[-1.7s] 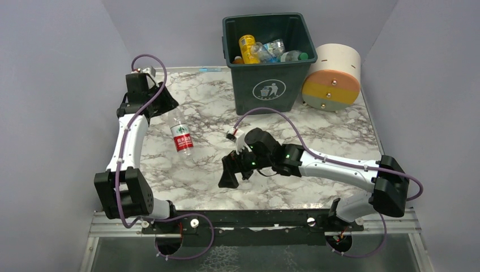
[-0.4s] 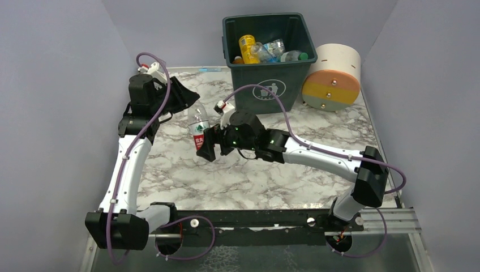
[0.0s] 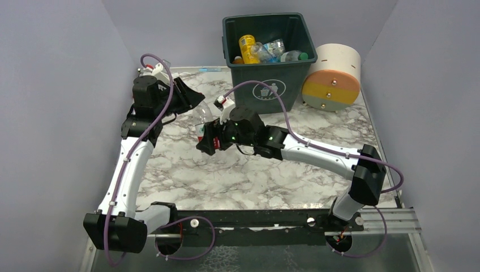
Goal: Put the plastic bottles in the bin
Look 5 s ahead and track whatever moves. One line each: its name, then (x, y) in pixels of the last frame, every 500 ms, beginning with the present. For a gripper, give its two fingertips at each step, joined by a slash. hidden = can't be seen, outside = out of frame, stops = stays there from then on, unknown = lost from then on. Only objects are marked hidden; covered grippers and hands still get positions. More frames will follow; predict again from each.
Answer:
clear plastic bottle with red label: (203, 128) (205, 129) (208, 131) (217, 136) (232, 128) (251, 90) (267, 55) (274, 33) (277, 27) (279, 29) (279, 38)
robot's left gripper: (197, 98)/(203, 95) (196, 98)/(208, 93) (192, 93)/(209, 87) (192, 101)/(209, 98) (196, 124)/(211, 121) (225, 136)/(240, 135) (241, 145)/(257, 148) (246, 154)/(262, 159) (244, 153)/(259, 158) (241, 154)/(257, 159) (240, 152)/(257, 156)
robot's right gripper: (197, 146)/(212, 137) (199, 144)/(210, 136) (205, 148)/(216, 141) (214, 157)/(224, 150) (227, 157)/(236, 151) (251, 105)/(262, 103) (258, 63)/(269, 63) (268, 30)/(278, 31) (274, 27)/(282, 30) (273, 26)/(282, 29) (273, 30)/(282, 32)

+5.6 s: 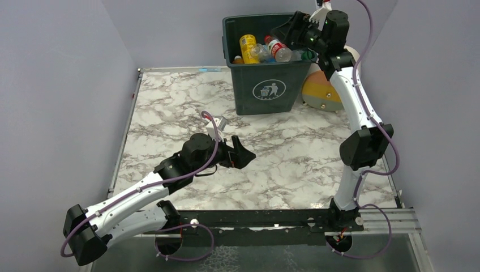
robot's left gripper: (238, 150)/(255, 154) (237, 143)/(255, 148) (237, 140)/(257, 145) (231, 129)/(252, 135) (213, 121)/(235, 125) (184, 116)/(205, 114) (165, 126)/(185, 122) (164, 127)/(184, 126) (167, 125)/(187, 125) stops
robot's right gripper: (271, 32)/(286, 34) (275, 46)/(291, 47) (285, 75)/(301, 74) (296, 105)/(313, 101) (297, 112)/(317, 111) (302, 110)/(323, 113) (317, 128)/(338, 135) (317, 127)/(337, 134) (312, 121)/(333, 126) (304, 127)/(325, 127) (304, 125)/(325, 125)

